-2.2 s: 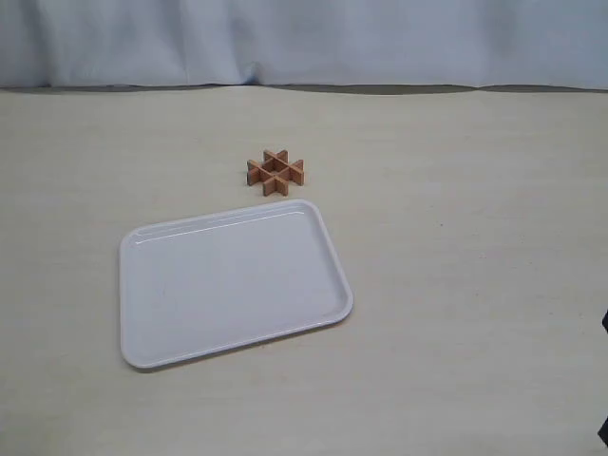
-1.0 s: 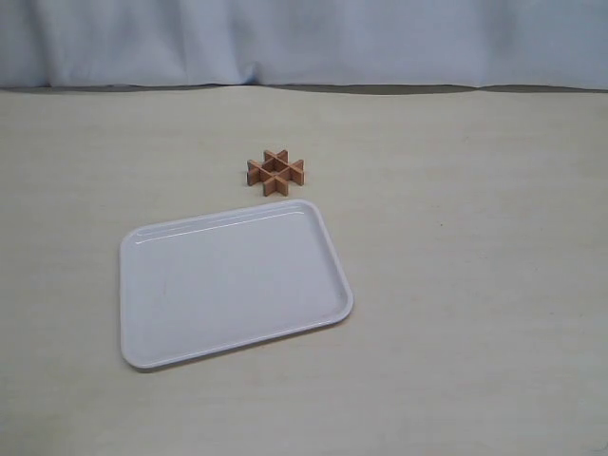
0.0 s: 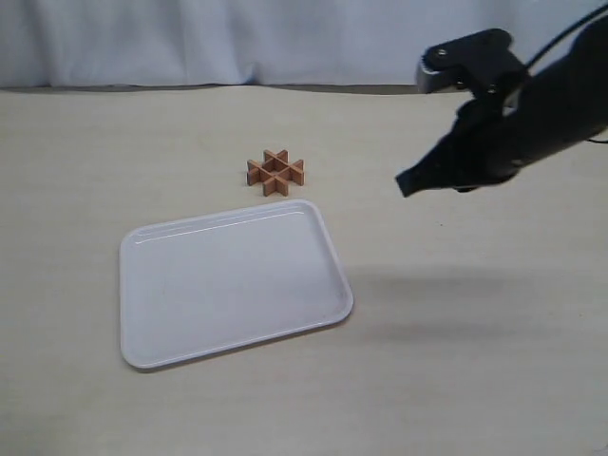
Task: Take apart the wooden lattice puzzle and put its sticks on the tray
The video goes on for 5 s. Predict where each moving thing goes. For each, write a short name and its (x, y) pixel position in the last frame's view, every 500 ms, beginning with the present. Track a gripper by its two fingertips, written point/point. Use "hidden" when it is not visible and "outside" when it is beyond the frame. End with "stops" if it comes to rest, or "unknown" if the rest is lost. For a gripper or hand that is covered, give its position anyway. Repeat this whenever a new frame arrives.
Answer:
notched wooden stick: (284, 167) (284, 167) (284, 167) (284, 167) (278, 163) (270, 157) (263, 151) (220, 259) (204, 301) stops
robot's right gripper: (429, 177)/(433, 175) (315, 160)/(329, 152) (300, 182)/(320, 167) (297, 189)/(315, 173) (296, 186)/(307, 175) (301, 182)/(304, 179) (296, 159)/(299, 156) (212, 307)/(215, 302) (222, 288)/(242, 254) (242, 177)/(267, 151) (274, 196)/(295, 178)

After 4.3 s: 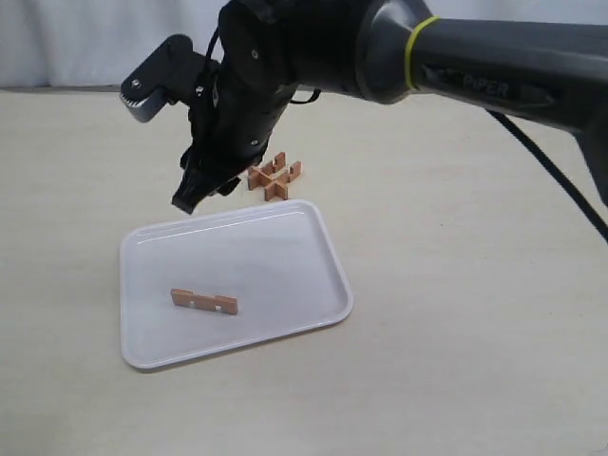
notched wooden stick: (268, 182) (268, 182) (268, 181) (268, 180) (266, 178) (261, 165) (246, 199) (220, 294) stops
robot's right gripper: (205, 192)/(229, 160) (288, 190)/(313, 170) (272, 190)/(292, 172) (272, 198)/(291, 180) (280, 194)/(283, 191) (279, 166)/(282, 163) (260, 238)/(264, 234) (236, 269)/(256, 243) (264, 170)/(311, 148) (254, 183)/(308, 147) (255, 193)/(306, 156)

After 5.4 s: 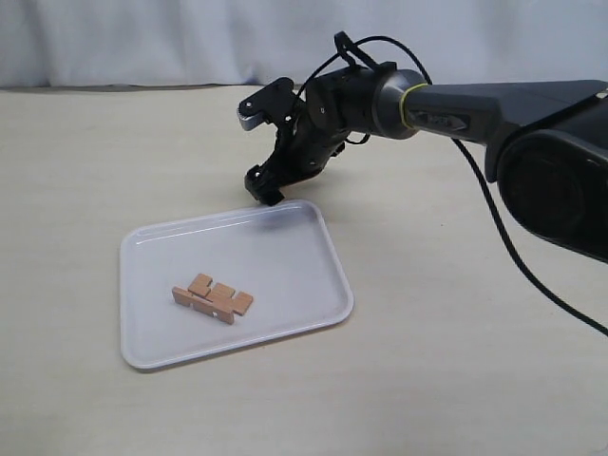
notched wooden stick: hidden (282, 179) (272, 203) (261, 228) (255, 243) (249, 256) stops
robot's right gripper: (261, 196)/(307, 162) (265, 185)/(303, 156) (251, 207)/(292, 174) (233, 246)/(283, 216) (213, 253)/(273, 217) (214, 184)/(280, 151) (233, 163)/(297, 153) (237, 172)/(279, 169) (238, 174)/(269, 175) (255, 170)/(259, 170) (256, 116)/(261, 113)

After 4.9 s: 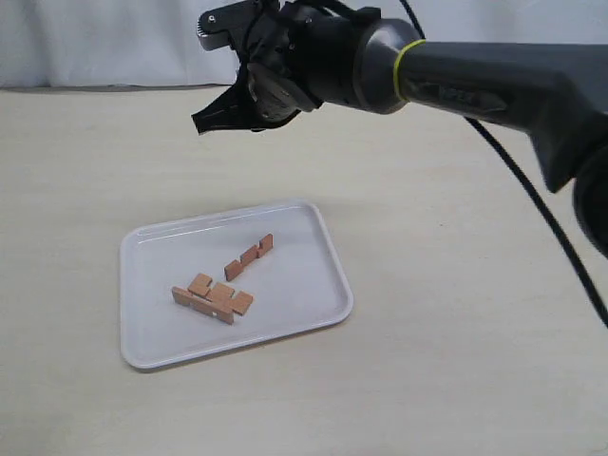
notched wooden stick: hidden (181, 224) (184, 236) (189, 256) stops
robot's right gripper: (256, 114)/(262, 112) (216, 215)/(221, 211) (200, 255)/(204, 251) (177, 256)/(210, 228) (227, 273)/(232, 269) (312, 239)/(316, 237) (525, 238)/(529, 237) outside outside outside outside

